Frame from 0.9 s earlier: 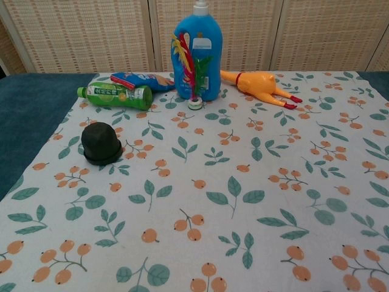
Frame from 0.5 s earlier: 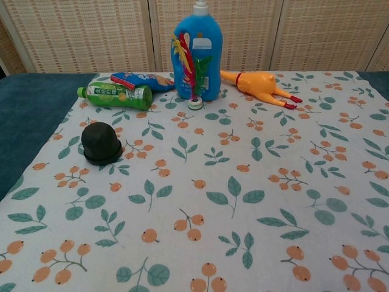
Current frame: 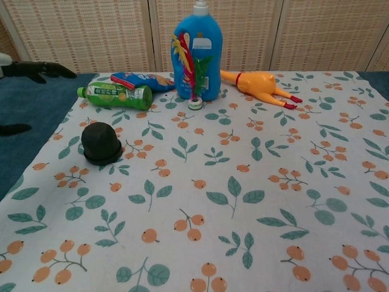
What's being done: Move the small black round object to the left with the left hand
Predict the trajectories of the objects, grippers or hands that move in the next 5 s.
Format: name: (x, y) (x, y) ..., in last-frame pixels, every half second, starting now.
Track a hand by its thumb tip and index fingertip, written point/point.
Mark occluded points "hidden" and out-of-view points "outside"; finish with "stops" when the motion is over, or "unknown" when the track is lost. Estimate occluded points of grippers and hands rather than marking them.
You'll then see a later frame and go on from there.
black dice cup: (100, 142) (100, 142) (100, 142) (100, 142) (100, 142) (100, 142) (99, 144) (98, 145) (96, 136) (87, 89) (86, 105)
black round dice tray: (103, 152) (103, 152) (103, 152) (103, 152) (103, 152) (103, 152) (102, 154) (102, 155) (100, 147) (95, 102) (94, 117)
left robot hand: (30, 127)/(76, 76) (91, 111)/(128, 78) (87, 140)/(123, 114) (88, 152)/(127, 127) (87, 153)/(123, 131) (86, 154)/(124, 133) (83, 157)/(120, 139) (83, 159)/(119, 143) (82, 151)/(117, 134) (75, 106)/(112, 84) (75, 121)/(111, 99)

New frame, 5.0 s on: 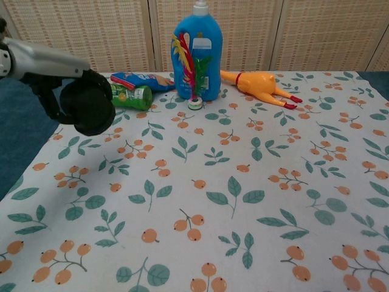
black dice cup: (86, 105) (73, 76) (65, 80) (62, 117) (59, 147) (60, 152) (64, 148) (65, 149) (58, 156) (41, 137) (20, 138)
black round dice tray: (94, 117) (82, 89) (75, 94) (71, 129) (66, 160) (65, 167) (65, 170) (64, 172) (56, 178) stops
small white dice: hidden hidden hidden hidden hidden hidden (54, 177) (52, 178) (41, 185) stops
left robot hand: (75, 121)/(111, 99) (61, 93)/(97, 71) (53, 96)/(91, 75) (50, 131)/(87, 112) (46, 161)/(83, 143) (46, 166)/(88, 142) (47, 163)/(90, 136) (48, 158)/(92, 130) (42, 159)/(81, 144) (23, 142)/(61, 129) (1, 146)/(43, 128)

